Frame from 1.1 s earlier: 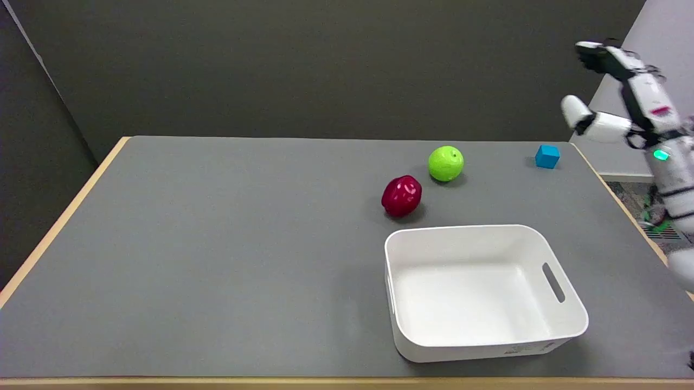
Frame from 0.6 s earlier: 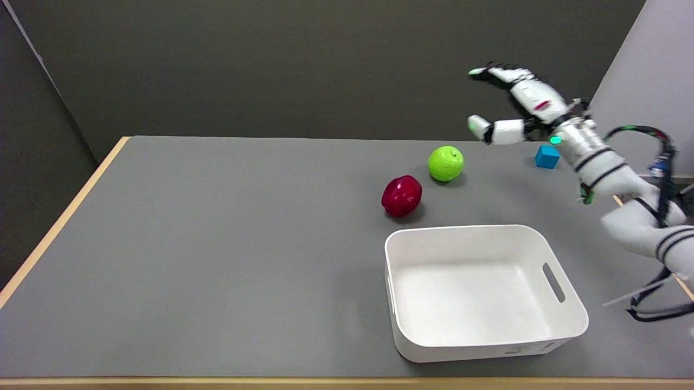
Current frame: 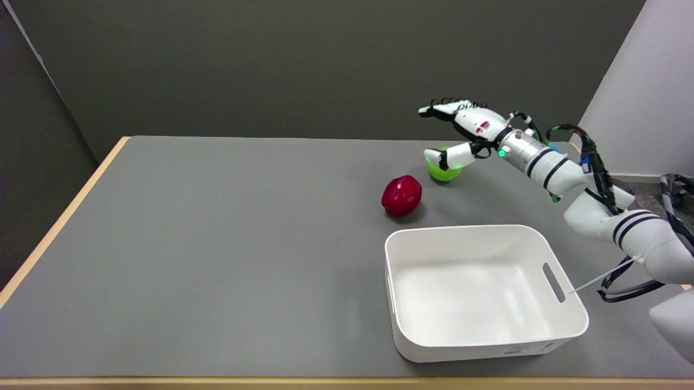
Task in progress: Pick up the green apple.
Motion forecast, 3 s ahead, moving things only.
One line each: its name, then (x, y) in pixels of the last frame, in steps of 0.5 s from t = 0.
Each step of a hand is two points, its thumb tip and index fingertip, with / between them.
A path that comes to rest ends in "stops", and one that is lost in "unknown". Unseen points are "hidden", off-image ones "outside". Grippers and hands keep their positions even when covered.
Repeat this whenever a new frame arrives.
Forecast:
green apple: (446, 164) (446, 164) (446, 164) (445, 165) (446, 169) (445, 170) (445, 147)
white five-fingered robot hand: (426, 153)/(420, 110) (428, 160)/(422, 121) (429, 168)/(425, 132) (432, 174)/(427, 142) (434, 182)/(430, 148) (429, 185)/(436, 153) (427, 164)/(436, 130)

